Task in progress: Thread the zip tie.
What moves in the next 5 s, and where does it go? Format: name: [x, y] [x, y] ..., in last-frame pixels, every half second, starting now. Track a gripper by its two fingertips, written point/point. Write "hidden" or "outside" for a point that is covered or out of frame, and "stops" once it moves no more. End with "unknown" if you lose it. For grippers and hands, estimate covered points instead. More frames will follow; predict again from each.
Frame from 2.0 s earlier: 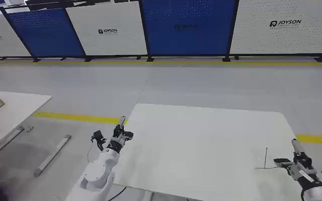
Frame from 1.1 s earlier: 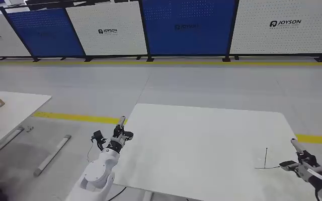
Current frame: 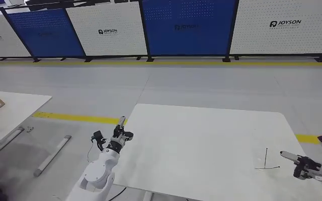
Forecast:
robot's right gripper: [281, 152]/[294, 170] [275, 157]/[296, 173] [268, 152]/[293, 170] [264, 153]/[290, 170] [268, 156]/[289, 173] [269, 156]/[290, 174] [273, 161]/[284, 171] [274, 163]/[282, 170] [274, 164]/[281, 170] [276, 165]/[278, 167] [279, 165]/[279, 166]

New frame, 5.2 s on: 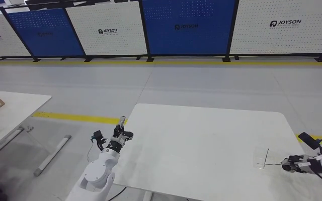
black zip tie: [271, 164] [276, 159] [274, 154] [270, 145] [260, 140] [250, 142] [235, 141] [219, 140] [208, 139] [204, 140] [201, 141]
robot's right gripper: [281, 164]/[281, 164] [288, 159]/[288, 160] [286, 155]/[286, 155] [283, 147]/[283, 147] [270, 139]/[270, 139] [259, 142]/[259, 142] [238, 133]/[238, 133] [225, 140]/[225, 140] [212, 140]/[212, 140] [210, 137]/[210, 137] [208, 139]/[208, 139]

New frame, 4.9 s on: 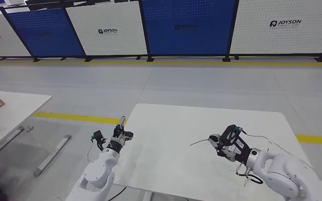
black zip tie: [201, 141] [201, 141] [201, 140] [199, 139] [195, 141] [195, 141] [195, 141] [195, 141] [194, 142] [193, 143] [188, 138]
robot's left gripper: [129, 132]/[123, 115] [141, 136]/[137, 114] [161, 148]/[162, 126] [172, 156]/[169, 130] [182, 157]/[179, 129] [193, 156]/[187, 125] [193, 154]/[186, 124] [195, 150]/[191, 130] [195, 140]/[195, 140] [195, 142]/[195, 142] [190, 135]/[190, 135]
robot's right gripper: [208, 139]/[208, 139] [208, 139]/[208, 139] [208, 139]/[208, 139] [202, 138]/[203, 138] [199, 139]/[199, 139] [199, 139]/[199, 139] [199, 139]/[199, 139] [199, 139]/[199, 139] [199, 139]/[199, 139] [199, 139]/[199, 138] [203, 142]/[222, 125]

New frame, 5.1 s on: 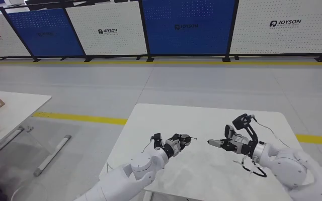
black zip tie: [187, 137] [187, 138] [189, 139] [189, 139] [193, 140] [195, 142] [196, 142] stops
robot's left gripper: [188, 134]/[188, 134] [188, 136]/[188, 136] [190, 136]/[190, 136] [191, 136]/[191, 136] [194, 138]/[194, 138] [197, 140]/[197, 139] [197, 140]/[197, 139] [198, 140]/[198, 139] [198, 139]/[198, 139] [197, 146]/[196, 133] [191, 143]/[192, 129]
robot's right gripper: [208, 142]/[224, 129] [209, 141]/[223, 131] [211, 140]/[215, 142] [207, 143]/[212, 144] [207, 145]/[210, 149] [205, 146]/[207, 151] [204, 145]/[206, 151] [205, 145]/[205, 150] [203, 146]/[203, 146] stops

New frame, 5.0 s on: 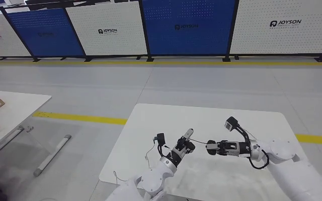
black zip tie: [198, 142] [198, 142] [196, 143] [196, 143] [195, 143] [196, 143] [195, 143] [192, 140] [190, 139] [187, 136] [185, 129]
robot's left gripper: [191, 143]/[192, 129] [193, 146]/[194, 131] [192, 145]/[192, 131] [194, 145]/[195, 132] [198, 139]/[198, 139] [198, 140]/[198, 140] [198, 141]/[198, 141] [196, 139]/[196, 139] [190, 137]/[190, 137] [190, 136]/[190, 136] [188, 124]/[188, 124]
robot's right gripper: [205, 147]/[205, 147] [205, 147]/[205, 147] [203, 147]/[203, 147] [203, 147]/[203, 147] [203, 147]/[203, 147] [203, 147]/[203, 147] [203, 147]/[203, 147] [203, 146]/[203, 147] [217, 137]/[212, 152] stops

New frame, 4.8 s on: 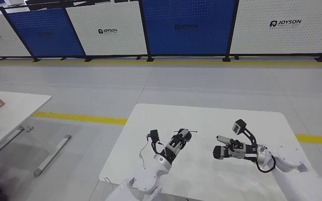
black zip tie: [186, 131] [185, 125] [183, 130] [180, 129] [176, 121] [182, 135] [183, 125] [183, 124] [183, 128] [183, 132] [183, 137]
robot's left gripper: [188, 129]/[188, 129] [187, 122]/[187, 122] [187, 133]/[187, 132] [182, 126]/[182, 126] [178, 118]/[178, 118] [184, 132]/[184, 132] [184, 120]/[184, 120] [184, 121]/[184, 120] [182, 130]/[182, 130] [184, 130]/[184, 130] [186, 136]/[186, 136]

